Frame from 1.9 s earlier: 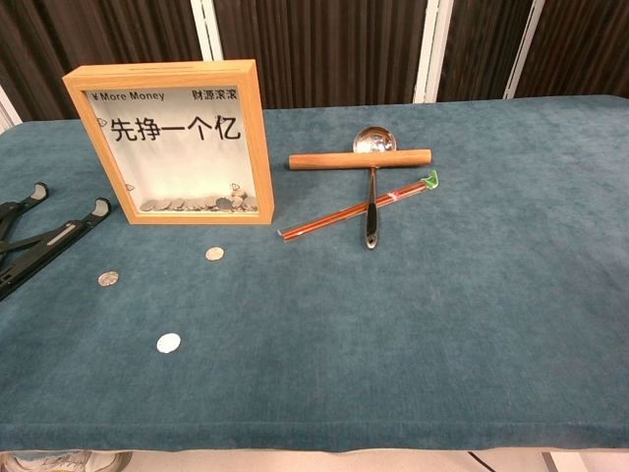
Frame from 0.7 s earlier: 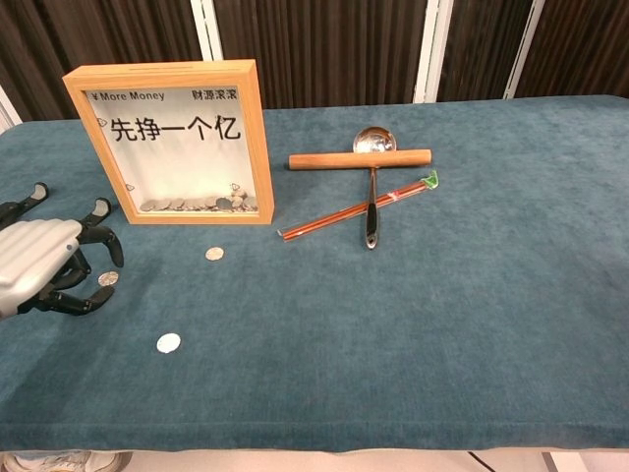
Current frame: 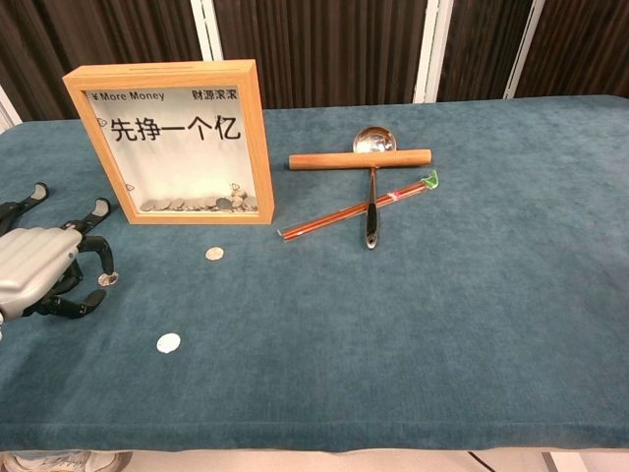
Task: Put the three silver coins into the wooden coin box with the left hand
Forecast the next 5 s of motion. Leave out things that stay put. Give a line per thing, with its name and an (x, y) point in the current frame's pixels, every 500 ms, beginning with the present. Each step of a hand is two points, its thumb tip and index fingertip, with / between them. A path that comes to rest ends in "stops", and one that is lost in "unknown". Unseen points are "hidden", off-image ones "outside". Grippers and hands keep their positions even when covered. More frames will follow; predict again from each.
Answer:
silver coin: (108, 278) (108, 278) (108, 278) (108, 278) (108, 278) (109, 276) (104, 278) (102, 278) (104, 257) (95, 156) (128, 64)
left robot hand: (103, 292)/(109, 275) (103, 290)/(110, 276) (103, 288)/(111, 276) (105, 287)/(114, 276) (106, 287)/(115, 276) (106, 286)/(114, 276) (103, 284)/(109, 277) (101, 279)/(106, 275) (101, 259)/(105, 254) (89, 158)/(93, 151) (122, 59)/(127, 56)

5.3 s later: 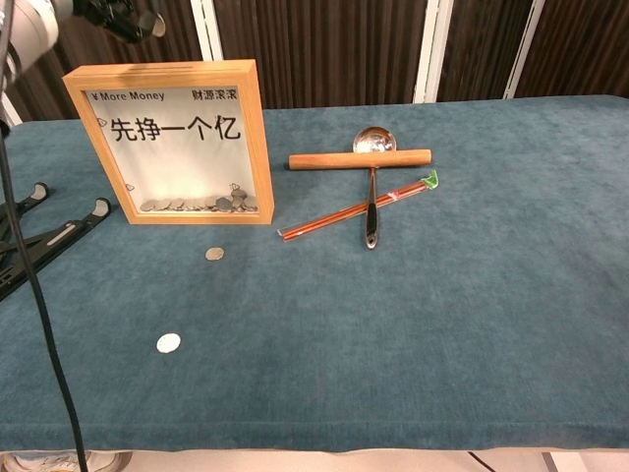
silver coin: (157, 26) (169, 56) (171, 62) hidden hidden hidden hidden hidden hidden hidden hidden
left robot hand: (151, 17)/(156, 17) (164, 48)/(169, 49) (166, 55)/(176, 43) (161, 78)/(180, 46) (151, 160)/(173, 129) (160, 324)/(179, 299) (179, 352)/(196, 328) (168, 356)/(186, 334) (163, 360)/(179, 336) stops

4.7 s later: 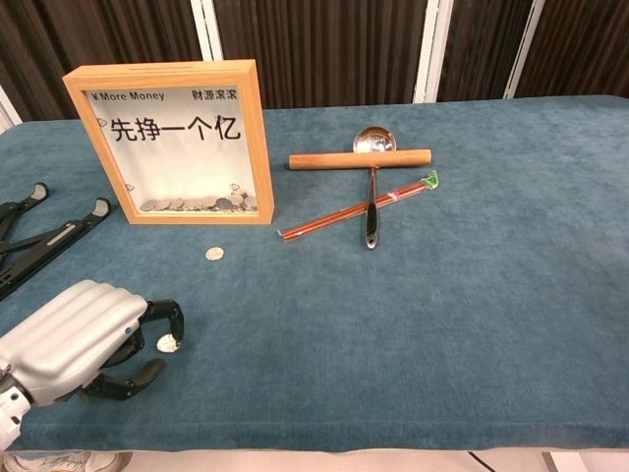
silver coin: (168, 343) (167, 343) (164, 340) (158, 341) (154, 336) (139, 261) (118, 71) (166, 24) (177, 53) (180, 62) hidden
left robot hand: (162, 362)/(178, 341) (161, 358)/(178, 340) (161, 352)/(172, 341) (158, 346)/(167, 338) (154, 338)/(160, 332) (135, 262)/(142, 258) (113, 70)/(118, 66) (162, 18)/(166, 17) (174, 50)/(180, 45) (178, 58)/(184, 55) (179, 57)/(194, 20)

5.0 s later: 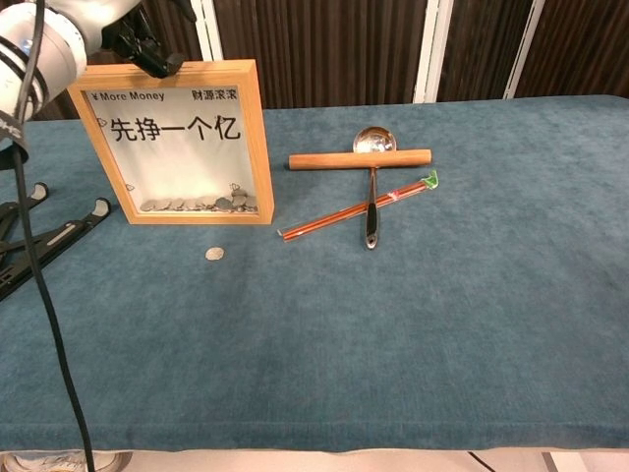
left robot hand: (179, 57)/(194, 20) (187, 147)/(207, 114) (207, 225)/(221, 203) (211, 260)/(220, 243) (209, 264)/(217, 248) (207, 265)/(215, 251) (209, 264)/(219, 252) stops

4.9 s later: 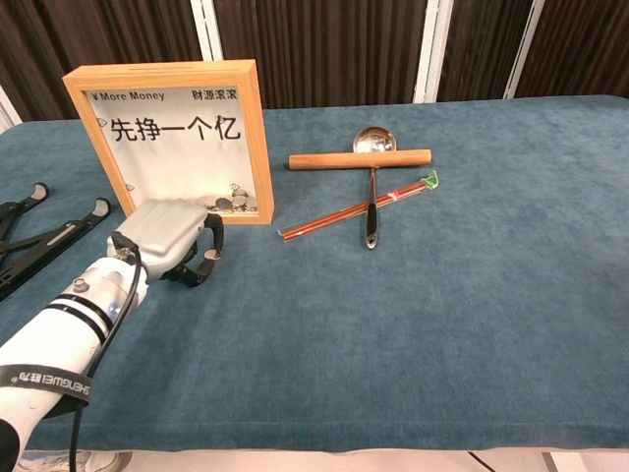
silver coin: (212, 255) (212, 252) (210, 251) (203, 252) (202, 249) (194, 194) (170, 78) (155, 36) (164, 54) (162, 60) hidden
left robot hand: (210, 260)/(218, 252) (210, 260)/(217, 252) (209, 260)/(214, 252) (203, 255)/(207, 250) (202, 251)/(206, 246) (191, 195)/(197, 190) (165, 77)/(171, 72) (151, 31)/(156, 28) (160, 49)/(164, 46) (159, 56)/(163, 52) (156, 48)/(163, 25)

